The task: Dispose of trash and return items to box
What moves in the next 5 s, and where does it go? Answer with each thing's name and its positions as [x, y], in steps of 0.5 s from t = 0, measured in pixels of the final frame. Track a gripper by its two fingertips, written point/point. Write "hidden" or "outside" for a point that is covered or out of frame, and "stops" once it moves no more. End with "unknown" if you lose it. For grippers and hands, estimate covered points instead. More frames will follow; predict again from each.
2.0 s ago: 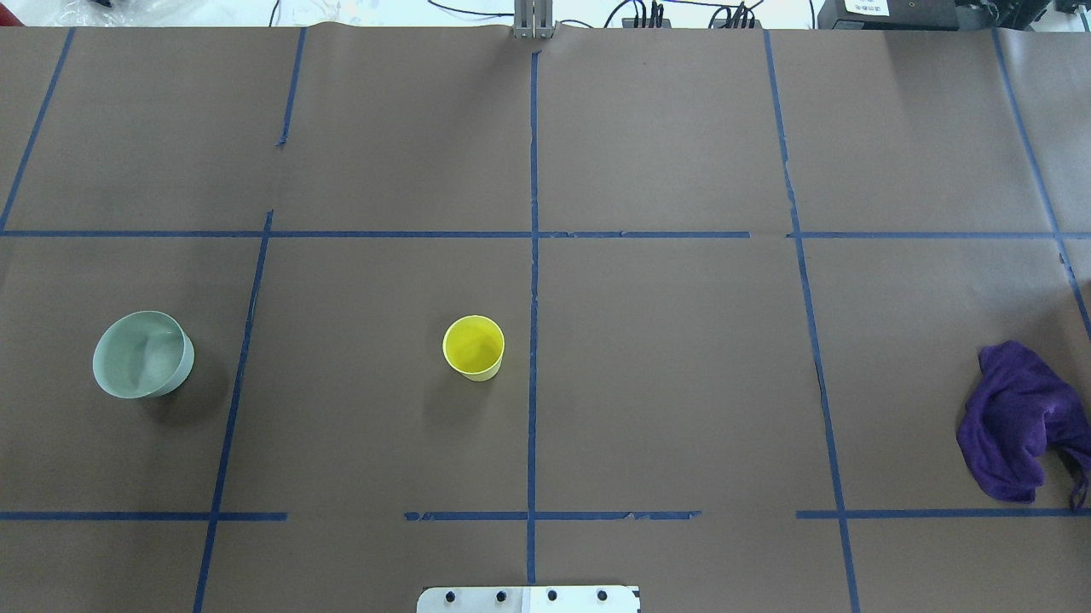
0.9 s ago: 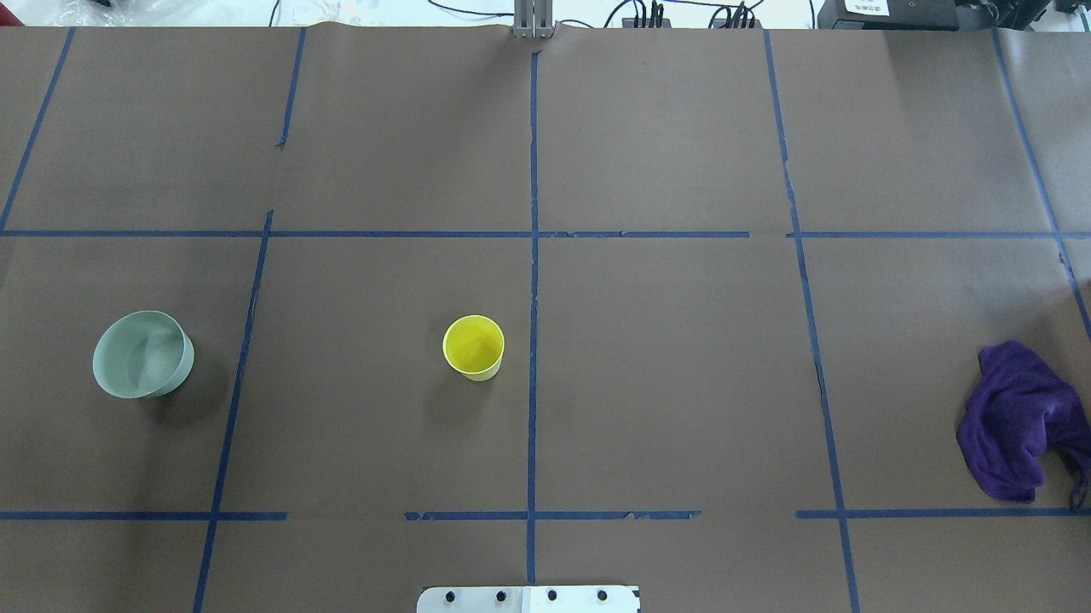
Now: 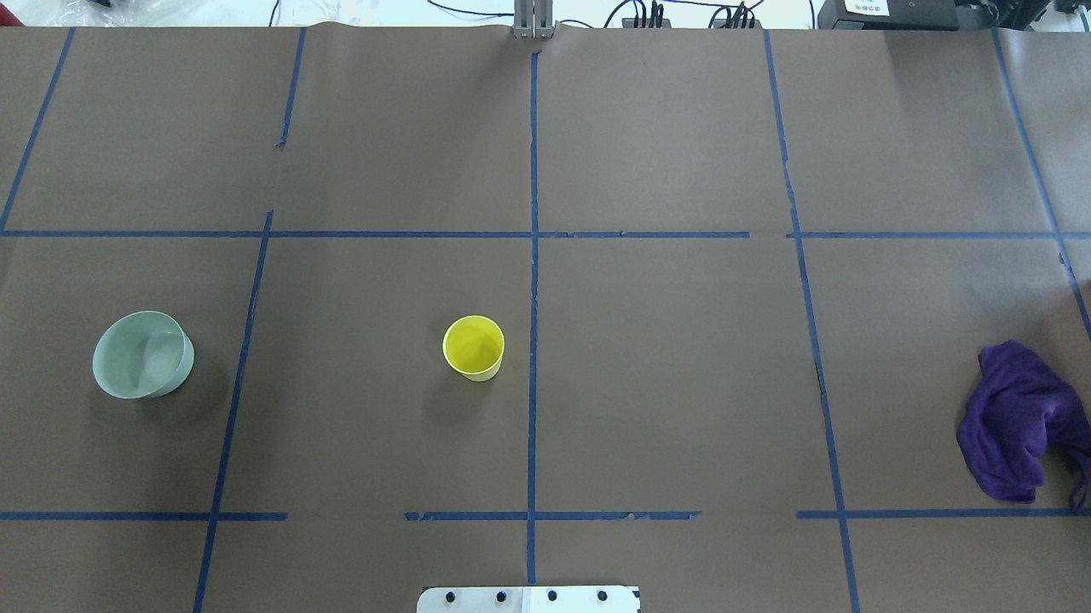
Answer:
yellow cup: [474, 347] [474, 347] [474, 347] [474, 347] [474, 347] [476, 358] [479, 368] [458, 284] [397, 209] [164, 103] [2, 99]
robot's left gripper: outside [98, 293]/[154, 298] [297, 342]/[361, 333] [379, 348]/[447, 342] [403, 350]/[469, 345] [419, 375]/[474, 372] [453, 373]/[461, 372] [436, 294]/[439, 293] [307, 175]/[310, 174] [142, 113]/[145, 113] outside
robot's right gripper: outside outside outside outside outside outside outside [1076, 294]/outside [1011, 310]/[1061, 309] [1044, 390]/outside [1023, 415]/[1083, 434]

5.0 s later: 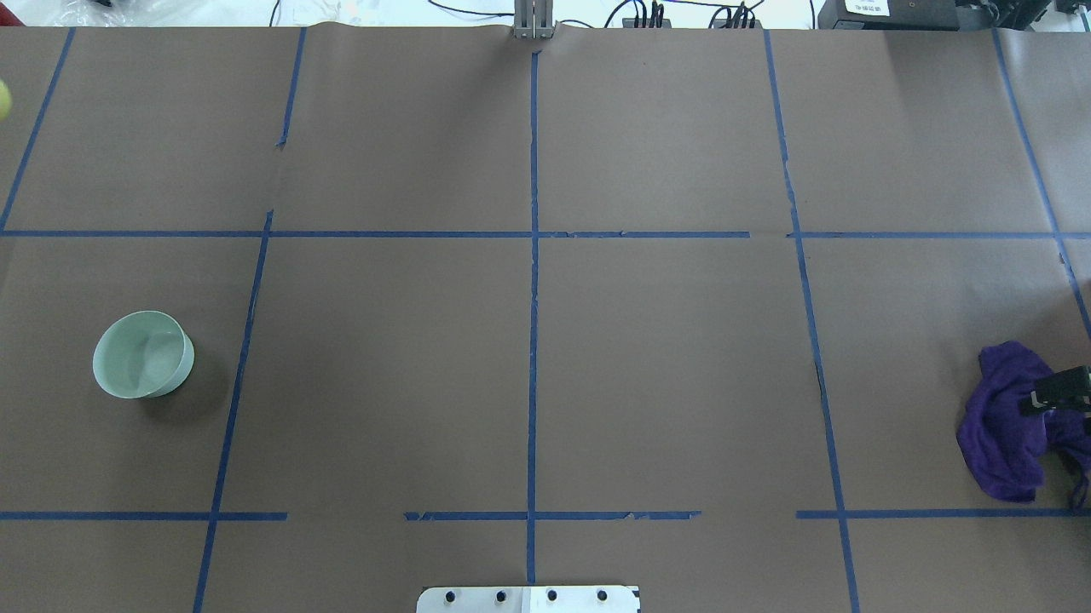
purple cloth: [1021, 421] [1018, 420] [996, 415] [968, 389] [994, 332] [1040, 302] [1086, 289] hidden hidden hidden hidden
robot's left gripper: outside outside outside outside outside outside outside outside outside [14, 288]/[69, 293] [60, 324]/[111, 332]
robot's right gripper: [1023, 415]/[1083, 434] [993, 412]/[1047, 427] [1006, 420]/[1011, 421] [985, 383]/[987, 383] [1024, 324]/[1026, 325] outside outside outside outside outside outside

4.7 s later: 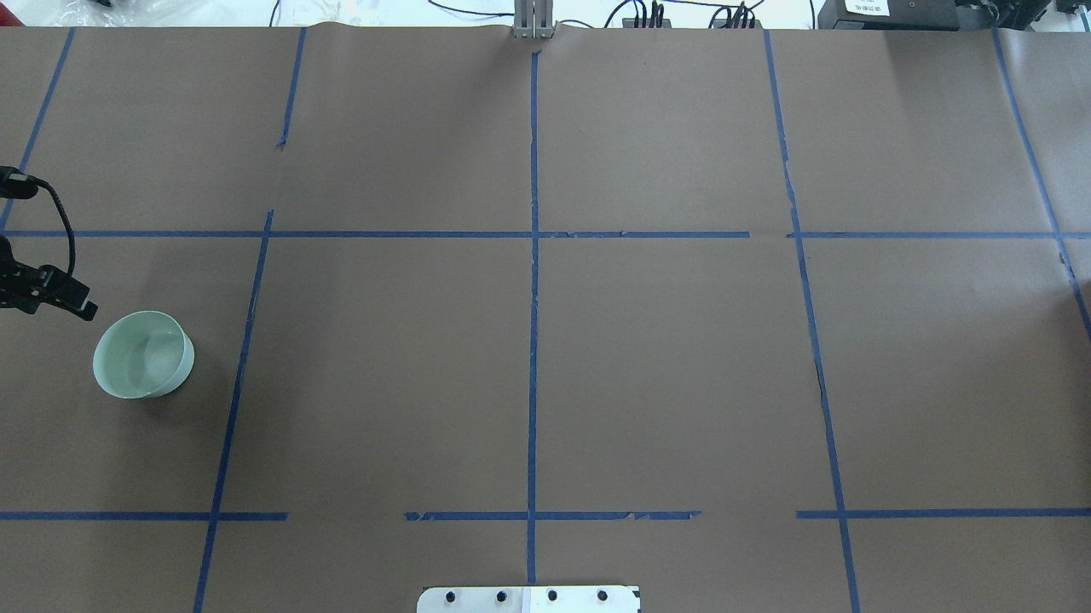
pale green bowl: [143, 354] [143, 354] [143, 354] [150, 345] [160, 330] hidden hidden hidden hidden hidden hidden
robot's left gripper: [38, 305]/[91, 312] [71, 335]/[121, 345] [94, 351]/[136, 360] [139, 349]/[144, 350] [90, 320]/[92, 320] outside outside outside outside outside outside

